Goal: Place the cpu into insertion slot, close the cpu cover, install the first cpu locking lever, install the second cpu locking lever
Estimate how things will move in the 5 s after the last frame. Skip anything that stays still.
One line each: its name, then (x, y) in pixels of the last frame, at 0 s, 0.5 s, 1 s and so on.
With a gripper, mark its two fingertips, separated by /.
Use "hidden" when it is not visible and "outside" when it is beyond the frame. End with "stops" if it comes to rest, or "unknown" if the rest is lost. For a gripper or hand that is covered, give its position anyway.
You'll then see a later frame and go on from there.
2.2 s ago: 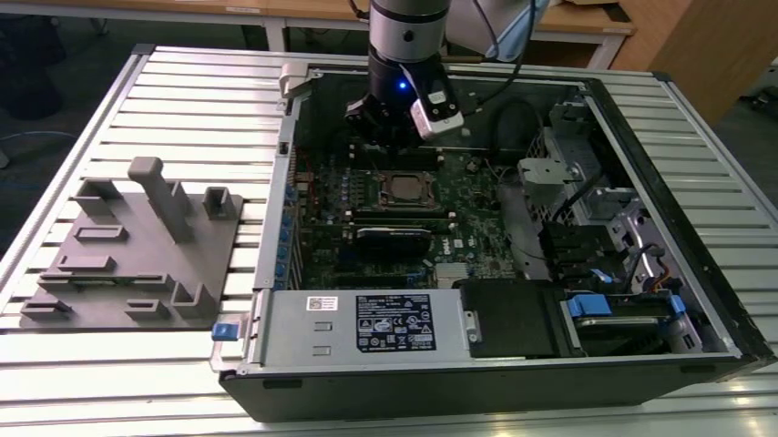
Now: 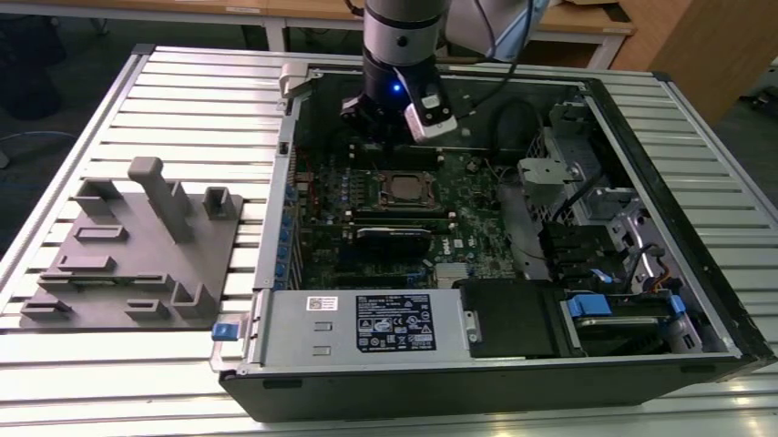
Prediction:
gripper: (388, 168)/(387, 168) (383, 169)/(382, 169) (378, 169)/(377, 169) (373, 169)/(372, 169) (369, 169)/(368, 169) (365, 169)/(364, 169) (364, 166)/(364, 166) (362, 166)/(361, 165) (357, 165)/(356, 165) stops

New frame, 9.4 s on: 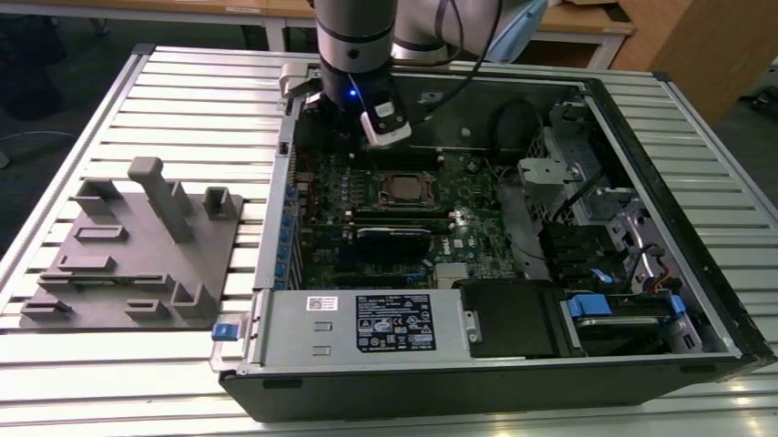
metal cpu locking lever: (371, 159) (374, 157) (378, 156) (383, 154) (393, 158) (400, 160) stops
gripper: (355, 156)/(354, 156) (360, 156)/(359, 156) (368, 156)/(367, 156) (377, 156)/(376, 156) (384, 156)/(384, 156) stops

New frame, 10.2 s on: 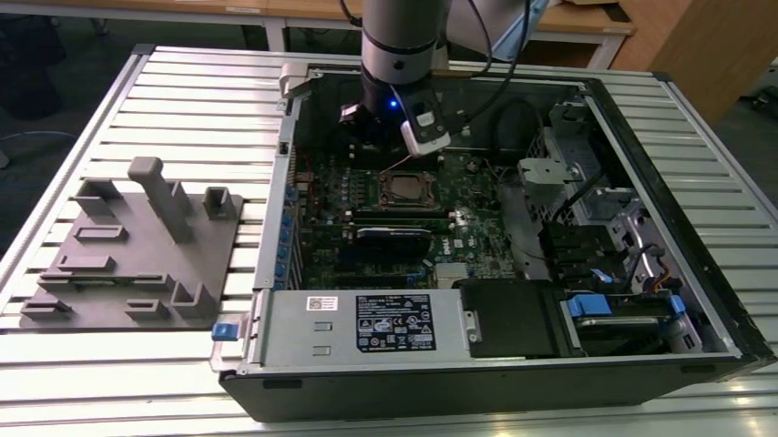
gripper: (385, 166)/(384, 166) (385, 170)/(384, 170) (385, 170)/(384, 170) (385, 172)/(384, 172) (385, 172)/(384, 172) (385, 172)/(384, 172) (385, 173)/(384, 173) (385, 175)/(384, 175) (385, 175)/(384, 175) (385, 175)/(385, 175) (386, 188)/(385, 188)

